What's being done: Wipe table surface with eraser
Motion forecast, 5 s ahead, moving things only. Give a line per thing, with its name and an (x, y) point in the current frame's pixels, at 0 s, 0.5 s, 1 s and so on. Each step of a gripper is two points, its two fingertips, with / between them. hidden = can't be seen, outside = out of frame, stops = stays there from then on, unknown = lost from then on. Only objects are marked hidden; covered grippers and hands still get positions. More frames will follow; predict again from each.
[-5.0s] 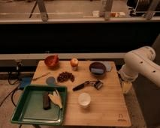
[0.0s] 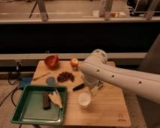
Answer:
robot's right gripper: (93, 97)/(81, 80) (89, 97)/(77, 81) (85, 98)/(72, 83) (82, 99)/(67, 84) (77, 100)/(62, 86) (73, 100)/(57, 88) (68, 100)/(53, 89) (67, 99)/(59, 92) (62, 99)/(55, 94) (68, 102)/(56, 92) (65, 101)/(56, 94)

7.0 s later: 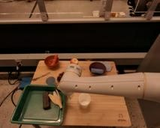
dark rectangular eraser: (46, 101) (46, 101) (46, 101) (46, 101) (46, 101) (46, 101) (46, 101) (49, 99) (51, 97) (54, 96) (56, 94)
robot's right gripper: (70, 100)/(56, 89) (62, 96)/(44, 89) (54, 97)/(34, 95) (51, 99)/(31, 101) (50, 103)/(30, 105) (49, 105)/(30, 106) (48, 106)/(30, 108) (43, 108)/(36, 108) (40, 106)/(39, 106) (40, 102)/(39, 102) (46, 100)/(44, 101)

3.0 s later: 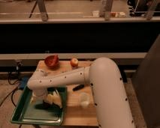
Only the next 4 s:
dark rectangular eraser: (46, 101) (49, 99) (51, 97) (54, 96) (56, 94) (58, 92) (61, 90) (63, 88) (66, 86)
green plastic tray: (41, 105) (41, 104) (41, 104) (41, 103) (41, 103) (41, 103) stops
robot's right gripper: (48, 106)/(30, 108) (43, 108)/(36, 108) (40, 106)/(39, 106) (40, 102)/(39, 102) (46, 100)/(44, 101) (52, 97)/(50, 97) (55, 95)/(54, 95) (60, 94)/(59, 94) (63, 92)/(62, 92)

